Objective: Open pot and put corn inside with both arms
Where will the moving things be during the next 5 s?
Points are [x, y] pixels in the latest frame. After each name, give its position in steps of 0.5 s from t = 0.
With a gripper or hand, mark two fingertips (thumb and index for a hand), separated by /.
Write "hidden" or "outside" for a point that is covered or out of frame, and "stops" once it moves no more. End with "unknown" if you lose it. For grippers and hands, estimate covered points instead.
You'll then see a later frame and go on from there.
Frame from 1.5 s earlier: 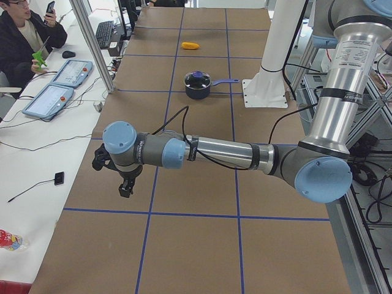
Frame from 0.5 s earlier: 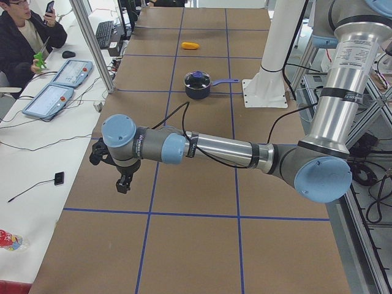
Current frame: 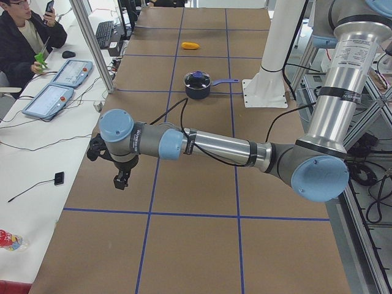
robot's left gripper: [125, 184]/[135, 163] [126, 151]/[133, 132] [153, 106]/[155, 91] [177, 83]/[176, 70] [193, 72]/[191, 60] [200, 73]/[198, 63] [197, 76]/[196, 66] [193, 79]/[192, 70] stops
robot's right gripper: [175, 9]/[175, 6] [168, 13]/[169, 11] [169, 30]/[169, 26] [174, 36]/[174, 31] [185, 41]/[184, 35] [189, 46]/[188, 40] [189, 47]/[188, 41] [190, 48]/[188, 42] [190, 51]/[189, 45] stops

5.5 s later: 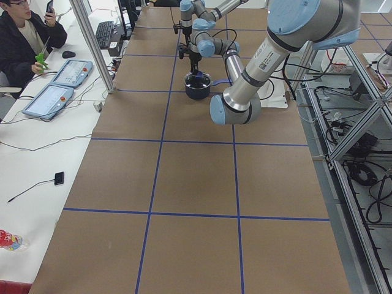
yellow corn cob: hidden hidden hidden [189, 45] [186, 43] [183, 41] stops
robot's left gripper: [193, 78]/[192, 72] [193, 78]/[192, 73] [193, 79]/[192, 72] [194, 80]/[192, 71] [195, 81]/[193, 73] [196, 80]/[195, 73] [196, 80]/[195, 74] [198, 78]/[197, 73] [199, 75]/[199, 71] [200, 77]/[199, 70] [202, 78]/[201, 68]
robot's right gripper: [190, 51]/[188, 47] [189, 51]/[189, 48] [189, 50]/[188, 48] [187, 49]/[187, 47] [183, 47]/[183, 45] [180, 44]/[180, 42] stops

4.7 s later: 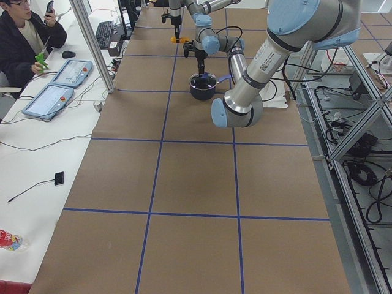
glass lid with blue knob: [203, 80] [203, 80] [203, 80] [203, 80] [203, 80] [203, 80] [202, 79] [200, 78] [197, 80] [190, 101] [182, 123]
yellow corn cob: [180, 40] [180, 40] [180, 40] [180, 40] [180, 40] [180, 40] [180, 40] [179, 40] [178, 41] [178, 47] [177, 53]
human hand on the left: [39, 64]/[44, 70] [39, 64]/[44, 70] [39, 64]/[44, 70] [39, 64]/[44, 70] [39, 64]/[44, 70] [39, 63]/[44, 70] [39, 63]/[43, 70] [38, 63]/[42, 70] [37, 63]/[41, 71] [37, 63]/[38, 71] [36, 64]/[35, 71]
robot's left gripper: [201, 77]/[200, 68] [204, 80]/[203, 71] [204, 81]/[204, 73] [204, 81]/[204, 74] [204, 81]/[204, 73] [203, 81]/[203, 73] [202, 80]/[202, 73] [201, 77]/[201, 70] [195, 78]/[196, 71] [187, 95]/[190, 87] [179, 121]/[183, 113]
robot's right gripper: [179, 44]/[179, 42] [178, 44]/[179, 42] [178, 44]/[178, 42] [178, 44]/[178, 42] [178, 44]/[178, 42] [178, 44]/[178, 42] [178, 44]/[178, 42] [178, 44]/[178, 42] [176, 44]/[176, 42] [173, 48]/[174, 46] [172, 55]/[174, 53]

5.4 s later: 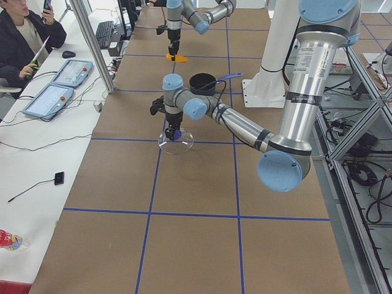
glass lid with blue knob: [176, 140] [177, 152] [178, 164] [179, 173] stops
yellow corn cob: [176, 58] [185, 64] [194, 70] [200, 74] [201, 75] [202, 79] [202, 86] stops
stick with green handle: [41, 49] [41, 49] [42, 49] [42, 49] [42, 47] [40, 43] [37, 37] stops
human hand on the left: [36, 65]/[32, 72] [35, 68]/[32, 74] [35, 71]/[32, 76] [34, 72]/[32, 77] [33, 70]/[34, 74] [33, 65]/[37, 70] [35, 60]/[40, 65] [38, 59]/[41, 64] [39, 59]/[42, 63] stops
robot's left gripper: [172, 139]/[178, 130] [169, 161]/[175, 152] [174, 171]/[180, 161] [176, 174]/[182, 164] [176, 175]/[181, 164] [174, 175]/[182, 161] [175, 174]/[182, 159] [171, 169]/[178, 154] [165, 170]/[172, 153] [150, 177]/[161, 159] [138, 184]/[150, 165]
robot's right gripper: [173, 61]/[175, 59] [182, 67]/[184, 65] [195, 76]/[196, 73] [197, 78]/[198, 75] [197, 78]/[198, 76] [199, 79]/[200, 76] [197, 79]/[199, 73] [187, 67]/[188, 60] [173, 44]/[172, 37] [171, 25]/[169, 19] [174, 14]/[172, 9]

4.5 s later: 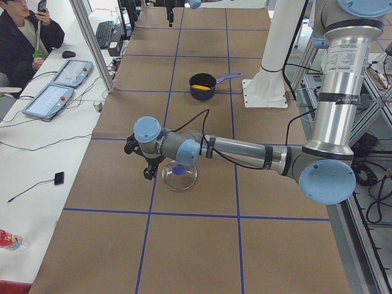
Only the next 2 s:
stick with green handle: [39, 36] [38, 34] [38, 33] [36, 32] [31, 29]
robot's left gripper: [151, 176]/[161, 159] [138, 183]/[150, 165] [135, 192]/[146, 172] [133, 195]/[145, 175] [133, 196]/[145, 175]
robot's right gripper: [171, 26]/[169, 20] [174, 14]/[172, 9] [175, 9]/[174, 4] stops

